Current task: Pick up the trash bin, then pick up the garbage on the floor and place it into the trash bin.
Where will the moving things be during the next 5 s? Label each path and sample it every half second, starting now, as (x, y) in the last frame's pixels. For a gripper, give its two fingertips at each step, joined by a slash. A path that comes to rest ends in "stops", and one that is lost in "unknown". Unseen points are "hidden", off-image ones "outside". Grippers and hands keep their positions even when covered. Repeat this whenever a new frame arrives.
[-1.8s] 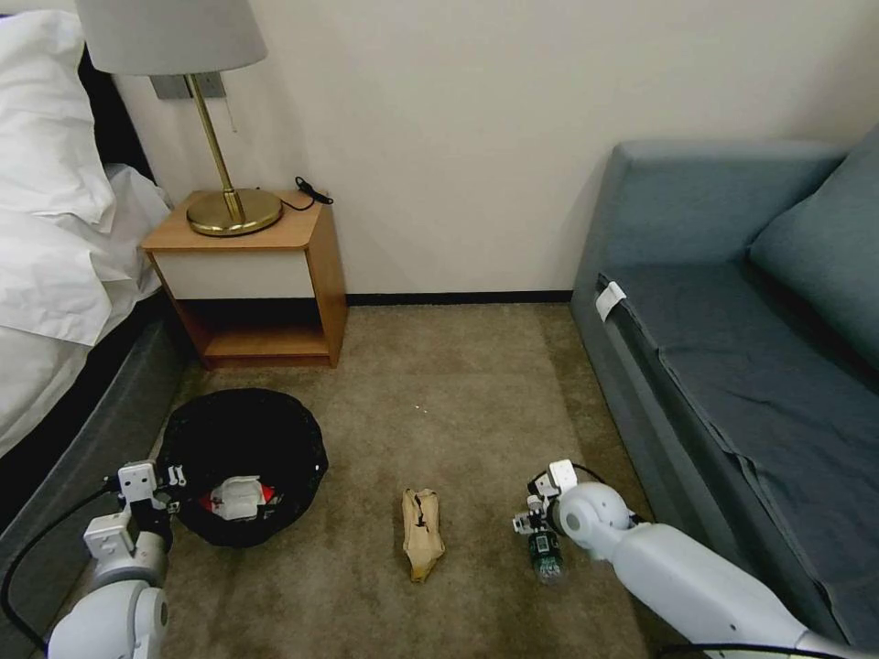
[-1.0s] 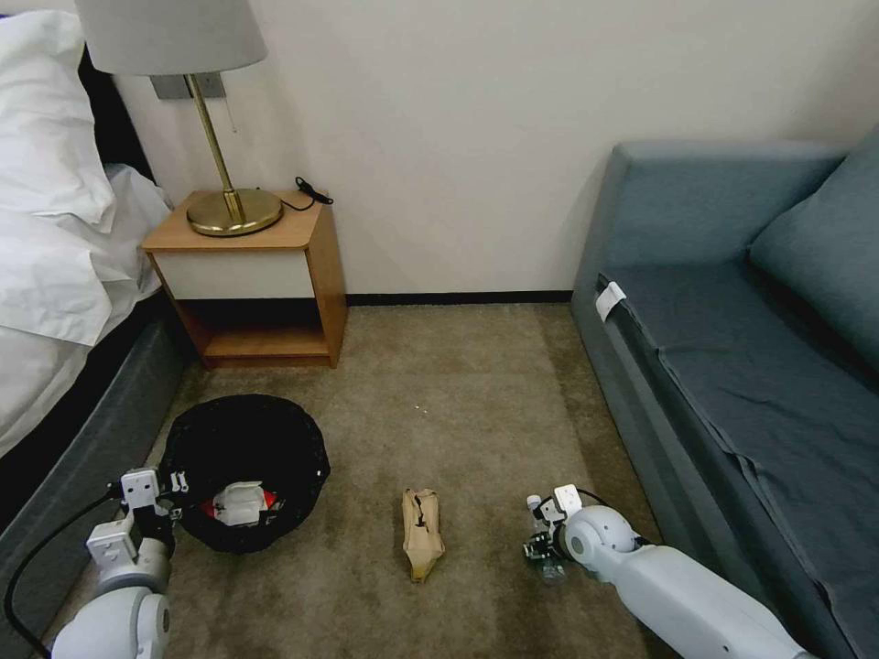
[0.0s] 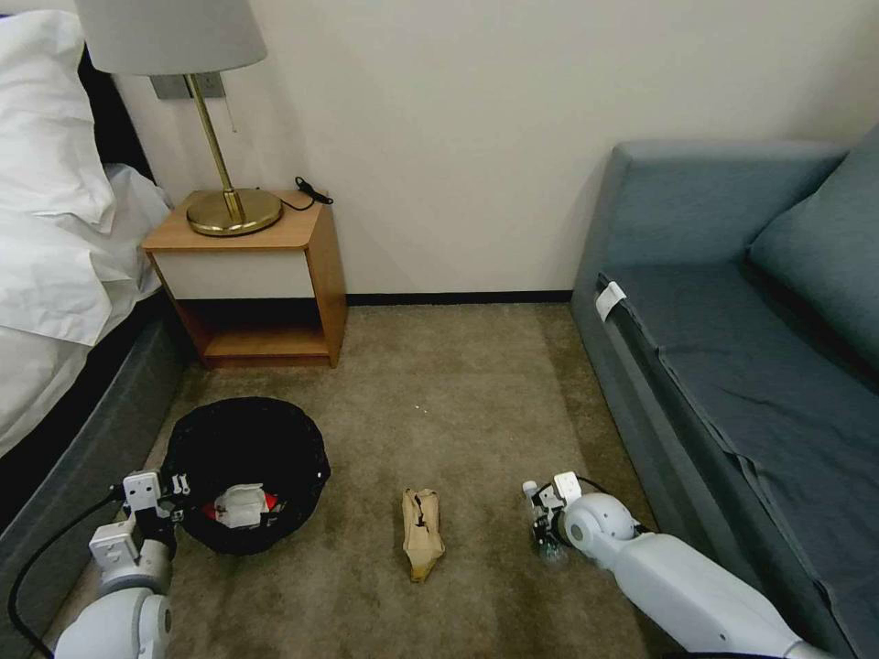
trash bin with black liner: (247, 476) (250, 474) (254, 472) (254, 472) (256, 473) (260, 475) (254, 473) (243, 469) (238, 461) (240, 455) (245, 453)
clear plastic water bottle: (543, 523) (466, 473) (389, 423) (317, 412) (289, 442) (289, 470) (287, 481) (280, 476) (278, 467) (281, 460) (285, 458)
robot's left gripper: (176, 460)/(179, 459) (176, 458)/(179, 458) (178, 457)/(181, 457) (183, 455)/(186, 455) (185, 456)/(188, 455) (193, 456)/(196, 456) (186, 459)/(189, 459) (167, 458)/(170, 458) (160, 454)/(163, 453) (163, 444)/(167, 443) (170, 443)/(173, 442)
robot's right gripper: (547, 530)/(537, 532) (535, 465)/(526, 468) (457, 402)/(447, 406) (307, 413)/(296, 419) (284, 454)/(274, 460) (307, 449)/(276, 469) (330, 419)/(281, 446) (402, 425)/(357, 444) (438, 473)/(395, 493) (446, 520)/(404, 543) (449, 526)/(408, 549)

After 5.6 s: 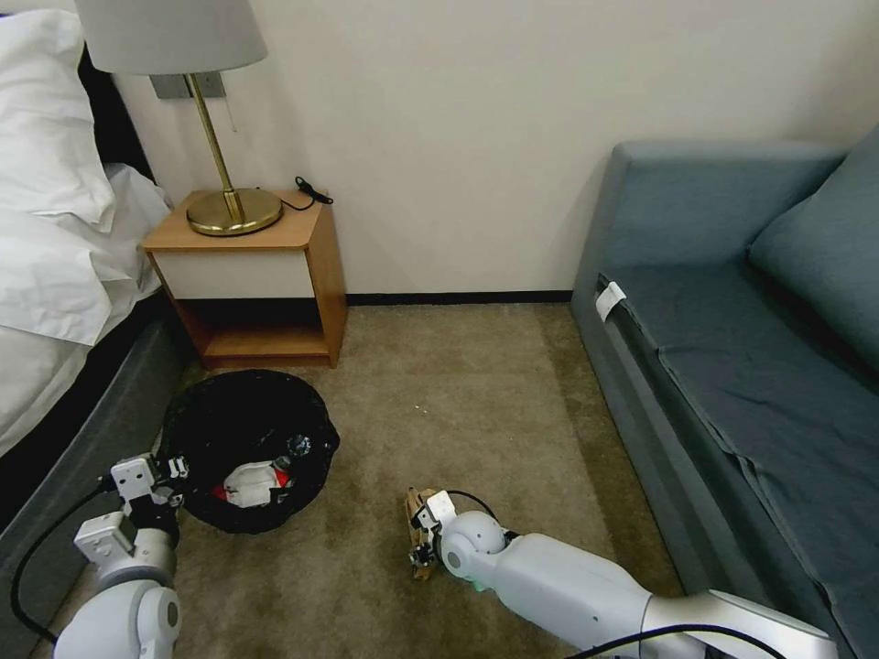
trash bin with black liner: (250, 452) (251, 452) (253, 453) (254, 453) (255, 453) (255, 452) (257, 452) (258, 453) (266, 455) stops
clear plastic water bottle: (290, 456) (291, 456) (293, 457) (294, 457) (295, 457) hidden hidden hidden hidden (319, 449) (310, 441)
crumpled brown paper bag: (423, 531) (427, 487) (431, 443) (416, 364) (321, 357) (268, 415) (266, 423) (275, 475) (283, 476) (292, 476) (293, 465)
robot's left gripper: (173, 443)/(176, 442) (175, 443)/(178, 443) (179, 444)/(182, 443) (179, 443)/(182, 442) (180, 443)/(183, 442) (182, 442)/(185, 441) (186, 442)/(188, 441) (187, 443)/(190, 443) (190, 452)/(192, 451) (201, 465)/(203, 463) (209, 479)/(220, 469)
robot's right gripper: (440, 539)/(415, 554) (428, 546)/(425, 548) (431, 497)/(431, 498) (426, 387)/(425, 387) (300, 379)/(300, 379) (273, 432)/(273, 432) (285, 431)/(267, 444) (303, 415)/(257, 448) (349, 340)/(299, 363) (391, 371)/(343, 391) (390, 387)/(343, 407)

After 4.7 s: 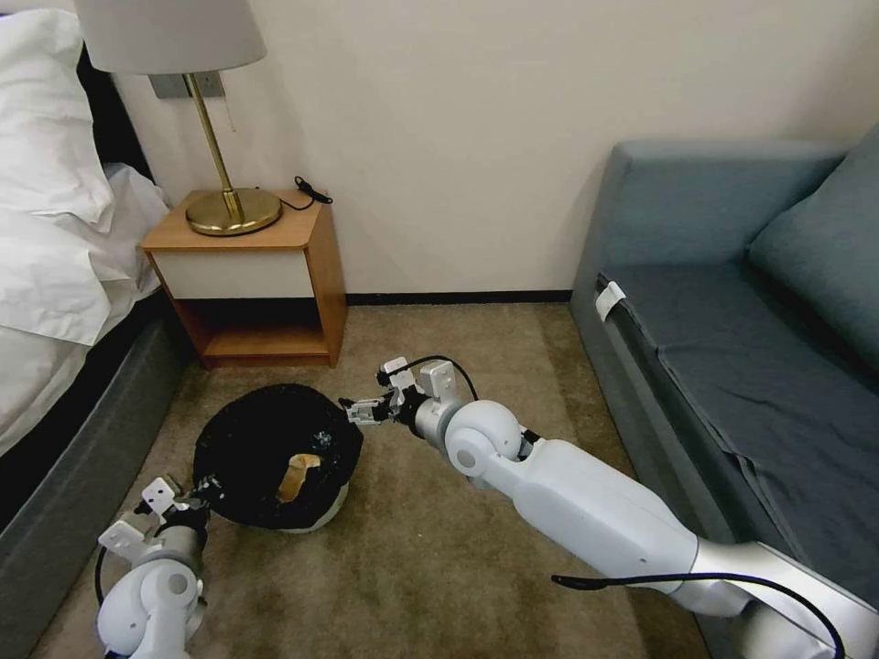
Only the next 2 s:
clear plastic water bottle: (319, 449) (308, 437) stops
crumpled brown paper bag: (295, 476) (294, 459) (299, 450) stops
robot's left gripper: (212, 472)/(214, 470) (198, 481)/(220, 463) (144, 491)/(201, 459) (98, 437)/(174, 421) (150, 408)/(222, 403)
robot's right gripper: (390, 381)/(343, 401) (388, 389)/(342, 410) (398, 375)/(351, 393) (440, 340)/(393, 345) (513, 358)/(470, 349)

